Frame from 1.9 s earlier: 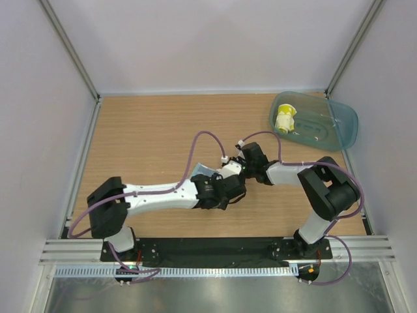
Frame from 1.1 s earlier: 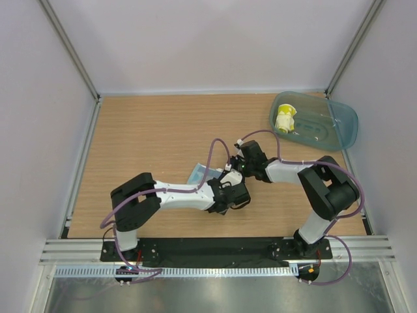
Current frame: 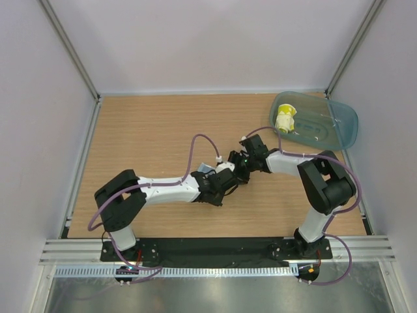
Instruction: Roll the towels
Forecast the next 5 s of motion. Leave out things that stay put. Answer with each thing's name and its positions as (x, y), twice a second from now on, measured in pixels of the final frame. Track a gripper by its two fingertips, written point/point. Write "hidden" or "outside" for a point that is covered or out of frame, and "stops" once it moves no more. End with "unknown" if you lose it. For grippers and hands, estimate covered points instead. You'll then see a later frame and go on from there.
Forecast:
light blue towel: (214, 184) (217, 186) (221, 191) (221, 191) (217, 190) (216, 189) (214, 188) stops
robot's left gripper: (215, 200)/(218, 201) (217, 202)/(220, 203) (221, 207)/(224, 208) (219, 206)/(221, 206) (216, 205)/(218, 204) (214, 204)/(216, 203) (212, 204)/(214, 203) (202, 202)/(209, 200) (197, 191)/(209, 192) (206, 193)/(218, 199) (208, 198)/(220, 204)
robot's right gripper: (220, 178)/(229, 183) (229, 171)/(238, 176) (244, 171)/(254, 175) (240, 175)/(250, 180) (229, 178)/(238, 183) (221, 183)/(230, 187) (220, 185)/(224, 187) (219, 183)/(223, 185) stops

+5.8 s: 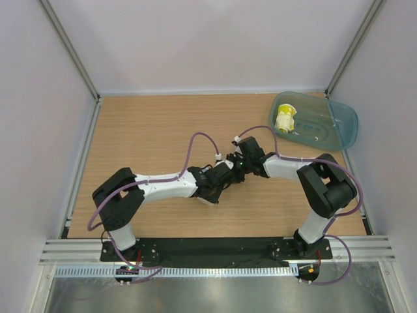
light blue towel: (212, 187) (215, 189) (225, 193) (224, 193) (222, 192) (221, 192) (218, 190) (214, 187) (220, 172) (243, 142) (285, 100)
robot's left gripper: (212, 198)/(214, 199) (216, 201)/(219, 202) (224, 205)/(227, 206) (227, 208)/(230, 208) (221, 205)/(222, 203) (217, 204)/(219, 202) (214, 201)/(215, 199) (211, 199)/(213, 198) (203, 199)/(211, 192) (194, 194)/(205, 189) (203, 200)/(213, 198)
robot's right gripper: (217, 182)/(220, 183) (218, 184)/(225, 186) (225, 182)/(238, 186) (234, 171)/(251, 175) (232, 191)/(245, 195) (224, 191)/(234, 195) (216, 193)/(224, 194) (214, 191)/(215, 192) (213, 186)/(215, 187) (243, 145)/(245, 146) (286, 102)/(288, 103)

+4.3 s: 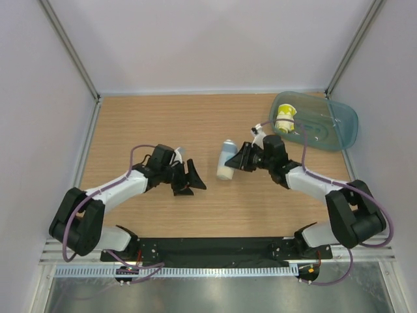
light blue towel: (227, 160) (272, 114) (294, 107) (298, 116) (298, 121) (298, 122) (300, 122) (297, 123) (294, 122) stops
robot's left gripper: (194, 194)/(206, 188) (198, 204)/(209, 201) (205, 198)/(214, 196) (207, 195)/(216, 193) stops
robot's right gripper: (227, 163)/(229, 164) (279, 111)/(281, 112) (292, 113)/(294, 115) (301, 119)/(302, 120) (299, 125)/(300, 127) (298, 125)/(302, 130) (301, 124)/(309, 131) (298, 118)/(307, 124) (291, 124)/(292, 124) (288, 124)/(293, 125) (288, 122)/(297, 124)

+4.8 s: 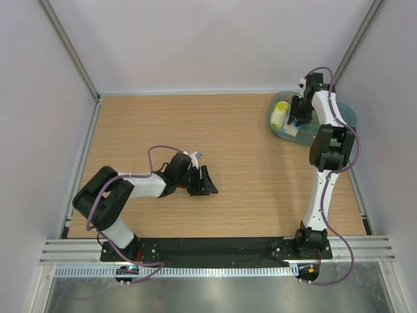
robot's left gripper: (209, 194)/(217, 192) (209, 194)/(217, 192) (207, 194)/(215, 192) (181, 162)/(193, 162) (131, 166)/(152, 164) (111, 161)/(130, 155) (126, 158)/(142, 155) (130, 155)/(151, 153) stops
robot's right gripper: (288, 123)/(296, 125) (289, 118)/(299, 121) (276, 114)/(289, 115) (251, 148)/(271, 148) (249, 152)/(269, 152) (248, 153)/(269, 152) (253, 157)/(273, 153) (254, 154)/(275, 151) (273, 158)/(294, 159) (275, 152)/(296, 154) (277, 154)/(297, 156)

